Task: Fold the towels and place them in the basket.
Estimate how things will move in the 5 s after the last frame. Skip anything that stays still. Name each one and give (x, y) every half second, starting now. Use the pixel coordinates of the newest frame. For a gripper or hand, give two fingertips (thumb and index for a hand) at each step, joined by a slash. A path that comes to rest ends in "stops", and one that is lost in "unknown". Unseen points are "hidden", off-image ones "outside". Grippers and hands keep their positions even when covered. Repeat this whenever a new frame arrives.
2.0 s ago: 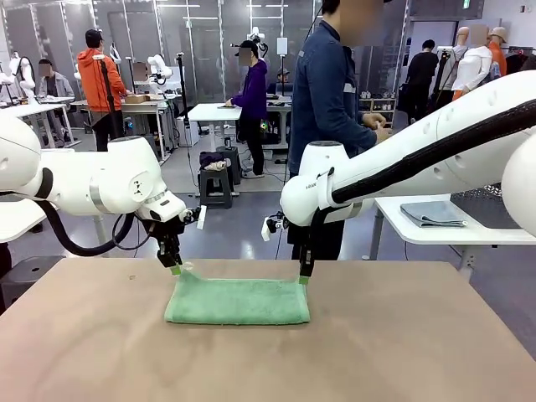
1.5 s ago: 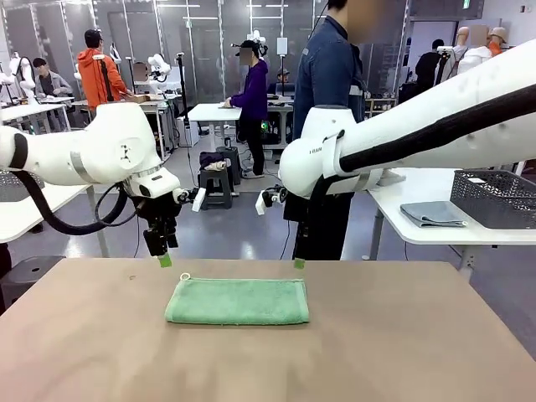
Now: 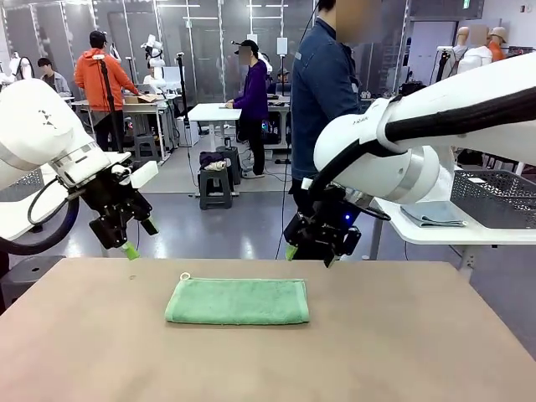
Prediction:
green towel: hidden hidden hidden hidden hidden hidden hidden hidden (388, 155) (396, 155) (399, 155)
hand on the left: outside outside outside outside outside outside (426, 183)/(421, 190) outside outside outside (399, 159)/(402, 166)
robot's left gripper: (136, 257)/(155, 234) (132, 243)/(154, 221) (130, 235)/(145, 212) (135, 234)/(146, 210) (136, 234)/(147, 212) (139, 241)/(147, 220) stops
robot's right gripper: (325, 265)/(290, 257) (318, 258)/(285, 240) (318, 261)/(285, 244) (318, 261)/(285, 244) (318, 263)/(286, 246) (324, 275)/(291, 263) (328, 289)/(295, 281) (323, 300)/(290, 294) (317, 298)/(287, 293) (314, 302)/(287, 298) (311, 303)/(290, 300)

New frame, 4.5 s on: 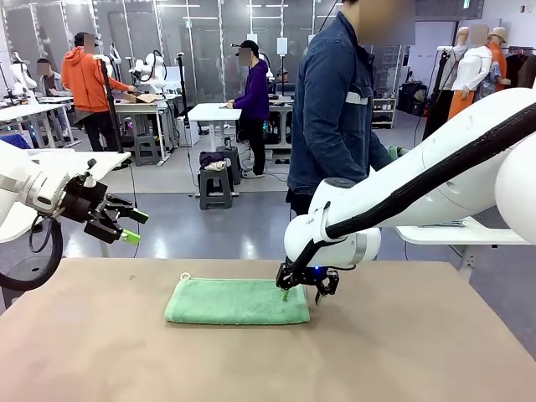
green towel with loop: (237, 301) (237, 301) (236, 301) (235, 301) (234, 301) (234, 301) (241, 301) (263, 298) (267, 298) (250, 299) (235, 298)
hand on the left: outside (399, 159)/(402, 166) outside outside outside (456, 217)/(462, 221) outside outside outside (371, 238)/(363, 245) outside
robot's right gripper: (314, 302)/(287, 298) (311, 303)/(290, 300) (306, 303)/(287, 300) (305, 302)/(285, 300) (303, 303)/(285, 302) (293, 302)/(291, 302) (294, 302)/(292, 302) (324, 285)/(322, 285) (312, 277)/(310, 277) (273, 294)/(271, 295) (238, 291)/(236, 291)

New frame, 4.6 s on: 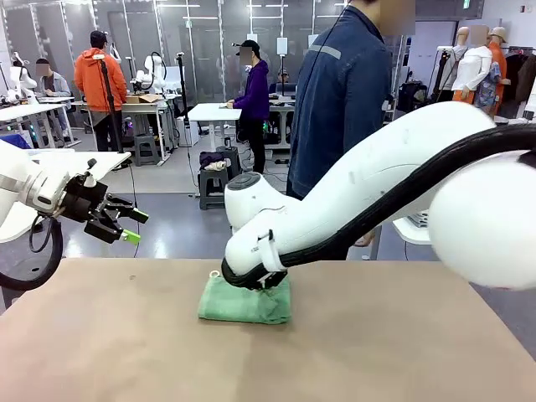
green towel with loop: (245, 298) (232, 298) (219, 297) stops
hand on the left: (371, 238)/(363, 245) outside outside outside outside outside outside outside outside (296, 156)/(293, 167) (292, 163)/(288, 175)
robot's right gripper: (265, 294)/(263, 294) (234, 290)/(231, 290) (214, 280)/(212, 280) (211, 285)/(200, 283) (221, 283)/(195, 277) (266, 267)/(239, 261) (274, 270)/(247, 265) (274, 270)/(247, 265) (274, 270)/(247, 265) (277, 277)/(251, 271) (271, 297)/(246, 290)

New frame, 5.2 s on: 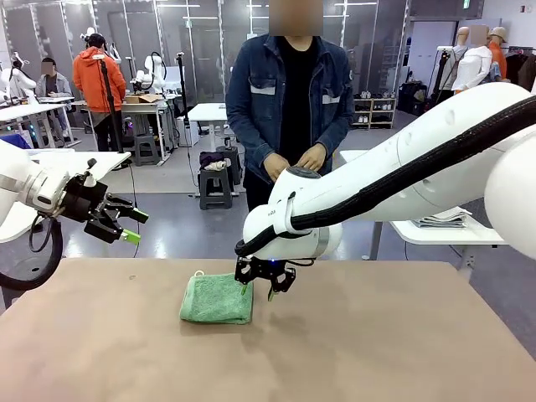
green towel with loop: (218, 297) (218, 297) (218, 298) (218, 298) (258, 290) (325, 278) (392, 265) (381, 262) (355, 262) (343, 266) (373, 277)
blue-gray towel: hidden hidden hidden (254, 245) (255, 247) (256, 250) (257, 254) (265, 257) (272, 261) (261, 263) (251, 264)
hand on the left: (289, 168)/(284, 180) (291, 174)/(285, 184) (262, 187)/(258, 195) (234, 200)/(231, 207) (223, 208)/(220, 213) (223, 211)/(220, 217) (223, 215)/(220, 221) (232, 219)/(229, 224) (240, 222)/(236, 227) (228, 225)/(224, 231) (218, 226)/(215, 232)
hand on the right: (298, 165)/(305, 171) (322, 176)/(326, 183) outside outside outside outside (291, 217)/(294, 223) (301, 221)/(303, 227) (310, 225)/(312, 230) (299, 226)/(301, 232) (289, 225)/(291, 231)
robot's right gripper: (268, 298)/(243, 291) (260, 300)/(239, 294) (249, 299)/(243, 297) (246, 299)/(244, 299) (247, 299)/(245, 299) (292, 273)/(290, 272) (395, 237)/(393, 237) (414, 242)/(412, 242) (366, 239)/(365, 238) (355, 236)/(354, 235) (383, 255)/(382, 254)

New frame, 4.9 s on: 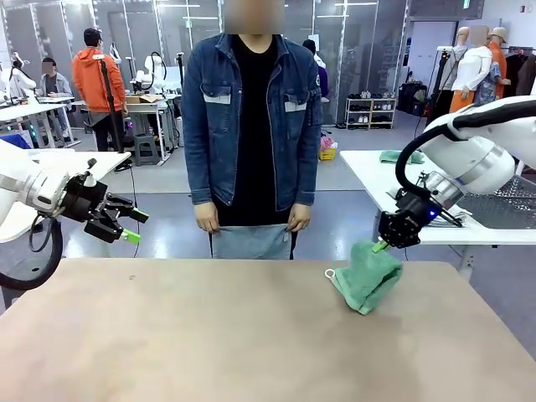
green towel with loop: (368, 276) (395, 278) (406, 277) (409, 283) stops
blue-gray towel: (251, 264) (252, 264) (255, 264) (259, 264) (260, 264) (259, 264) (253, 264) (241, 265) (236, 274) (254, 235) (244, 241)
hand on the left: (218, 226)/(214, 232) (219, 227)/(215, 233) (222, 225)/(218, 231) (226, 225)/(223, 231) (228, 226)/(225, 232) (226, 227)/(223, 233) (218, 227)/(215, 233) (202, 230)/(199, 236) (197, 235)/(194, 241) (205, 194)/(201, 201) (184, 135)/(174, 149)
hand on the right: (289, 225)/(291, 231) (289, 224)/(291, 230) (292, 226)/(295, 232) (296, 227)/(299, 233) (298, 227)/(301, 233) (296, 227)/(299, 233) (290, 227)/(292, 233) (275, 226)/(276, 232) (270, 237)/(272, 243) (295, 201)/(299, 207) (320, 149)/(322, 160)
robot's right gripper: (378, 253)/(377, 252) (414, 257)/(410, 255) (430, 254)/(414, 247) (438, 238)/(412, 233) (423, 198)/(388, 192) (436, 193)/(397, 186) stops

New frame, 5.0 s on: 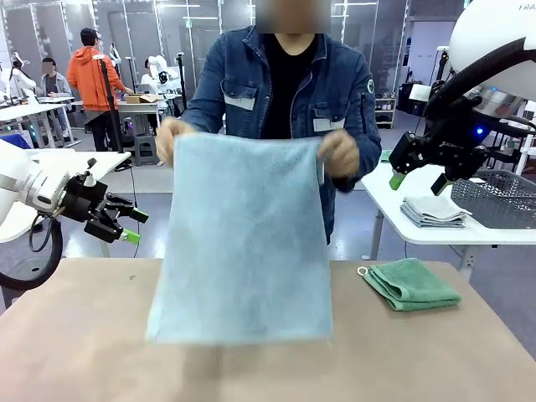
blue-gray towel: (244, 241) (261, 357) (251, 339) (242, 324) stops
hand on the left: (184, 135)/(174, 149) (208, 286)/(204, 297) (201, 276)/(198, 286) (196, 265)/(193, 273) (195, 252)/(192, 258) (203, 254)/(198, 262) (258, 250)/(254, 258) outside (343, 245)/(330, 252) outside outside
hand on the right: (320, 149)/(322, 160) (326, 292)/(322, 307) (314, 278)/(310, 293) (308, 261)/(305, 274) (322, 228)/(326, 235) (328, 219)/(329, 226) outside outside outside (370, 151)/(377, 152) (374, 151)/(382, 152)
robot's left gripper: (139, 240)/(147, 220) (139, 240)/(147, 220) (139, 240)/(147, 220) (139, 240)/(147, 220) (144, 228)/(152, 206) (162, 257)/(172, 231) (152, 293)/(165, 264) (146, 306)/(161, 274) (143, 312)/(159, 280) (144, 331)/(161, 298) (146, 351)/(162, 315)
robot's right gripper: (432, 193)/(394, 186) (432, 193)/(394, 186) (432, 193)/(394, 186) (430, 193)/(393, 187) (370, 206)/(346, 216) (300, 250)/(288, 273) (294, 283)/(290, 311) (297, 298)/(297, 326) (296, 298)/(296, 326) (298, 309)/(298, 339) (307, 329)/(308, 362)

